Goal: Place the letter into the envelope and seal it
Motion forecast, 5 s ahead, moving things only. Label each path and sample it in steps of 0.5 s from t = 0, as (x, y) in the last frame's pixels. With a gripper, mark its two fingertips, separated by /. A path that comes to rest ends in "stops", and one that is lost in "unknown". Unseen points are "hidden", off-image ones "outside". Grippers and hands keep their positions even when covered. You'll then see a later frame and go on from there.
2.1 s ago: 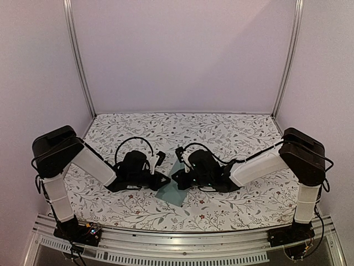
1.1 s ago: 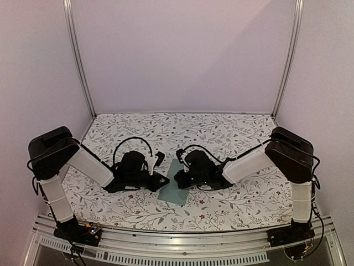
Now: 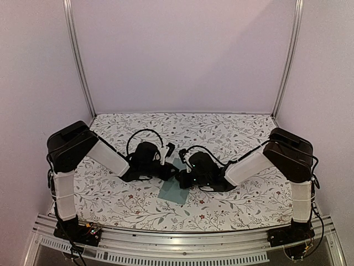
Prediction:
robot's left gripper: (178, 171)/(178, 171) (171, 176)/(171, 176) (168, 179)/(168, 179) (167, 179)/(167, 179) (168, 179)/(168, 179) (168, 179)/(168, 179) (170, 184)/(170, 184) (173, 194)/(173, 194) (176, 191)/(176, 191) (176, 191)/(176, 191) (168, 187)/(168, 187)
robot's right gripper: (176, 177)/(176, 177) (177, 183)/(177, 183) (178, 182)/(178, 182) (179, 177)/(179, 177) (177, 176)/(177, 176) (175, 178)/(175, 178) (175, 178)/(175, 178) (175, 178)/(175, 178) (175, 179)/(175, 179) (175, 186)/(175, 186) (175, 185)/(175, 185)

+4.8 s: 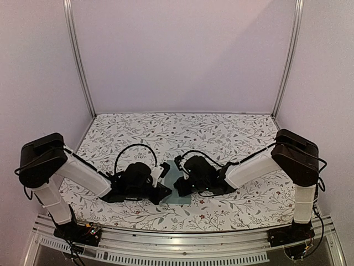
teal envelope: (178, 182) (178, 182) (179, 181) (180, 180) (180, 179) (180, 179) (180, 178) (180, 178) (183, 181) (185, 184) (185, 187)
robot's right gripper: (176, 185)/(176, 185) (175, 185)/(175, 185) (176, 181)/(176, 181) (177, 180)/(177, 180) (180, 176)/(180, 176) (176, 180)/(176, 180) (176, 178)/(176, 178) (173, 173)/(173, 173) (181, 175)/(181, 175) (182, 180)/(182, 180) (183, 184)/(183, 184)

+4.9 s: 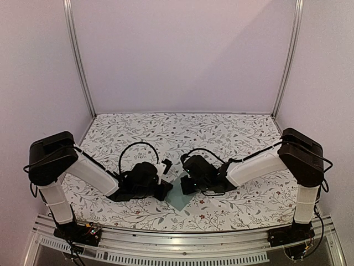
robot's left gripper: (172, 187)/(172, 187) (173, 188)/(173, 188) (175, 190)/(175, 190) (175, 191)/(175, 191) (179, 191)/(179, 191) (179, 190)/(179, 190) (179, 192)/(179, 192) (177, 190)/(177, 190) stops

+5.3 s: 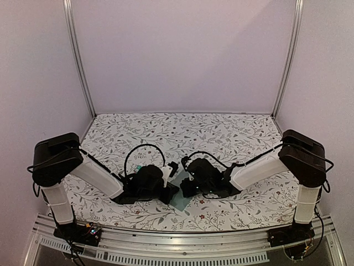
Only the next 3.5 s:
robot's left gripper: (178, 189)/(178, 189) (177, 189)/(177, 189) (171, 180)/(171, 180) (149, 169)/(154, 172) (126, 163)/(140, 167) (105, 161)/(125, 161) (99, 161)/(119, 160) (101, 164)/(121, 164)
robot's right gripper: (182, 186)/(182, 186) (189, 182)/(189, 182) (193, 174)/(199, 172) (198, 166)/(218, 163) (221, 159)/(242, 157) (245, 154)/(263, 158) (250, 154)/(267, 157) (249, 157)/(266, 159)

